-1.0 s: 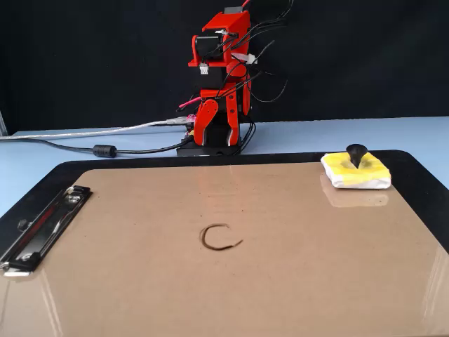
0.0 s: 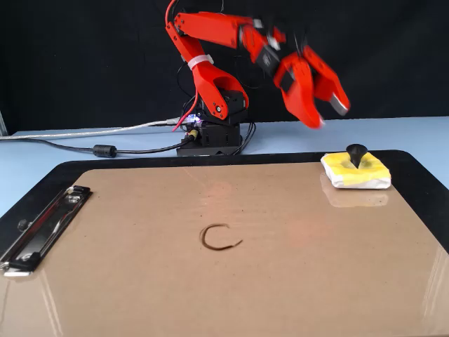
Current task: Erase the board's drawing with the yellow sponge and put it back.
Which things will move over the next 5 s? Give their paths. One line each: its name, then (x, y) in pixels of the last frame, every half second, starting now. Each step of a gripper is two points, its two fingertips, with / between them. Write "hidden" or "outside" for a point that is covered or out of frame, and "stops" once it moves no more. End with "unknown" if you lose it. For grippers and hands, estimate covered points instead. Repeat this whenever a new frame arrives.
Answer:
yellow sponge with black knob: (356, 170) (356, 170) (360, 170) (337, 155) (201, 194) (201, 235) (215, 219) (224, 200) (216, 209) (204, 225) (213, 214)
red robot gripper: (319, 127)/(346, 114) (344, 163)/(366, 145) (357, 171)/(371, 155) (333, 152)/(351, 140) (184, 190)/(212, 192) (183, 229)/(213, 230) (199, 212)/(228, 213) (209, 196)/(236, 196) (199, 205)/(226, 206) (185, 221)/(212, 221) (195, 209)/(223, 210)

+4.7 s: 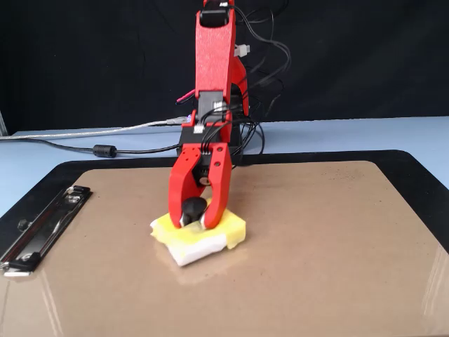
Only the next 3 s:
yellow sponge with black knob: (199, 231) (223, 203) (278, 170) (362, 154) (374, 171) (377, 179) (377, 179)
red robot gripper: (179, 227)/(207, 227) (206, 198)/(234, 198) (267, 166)/(292, 162) (361, 156)/(378, 143) (358, 144)/(379, 130) (263, 127)/(293, 121) (205, 135)/(238, 136)

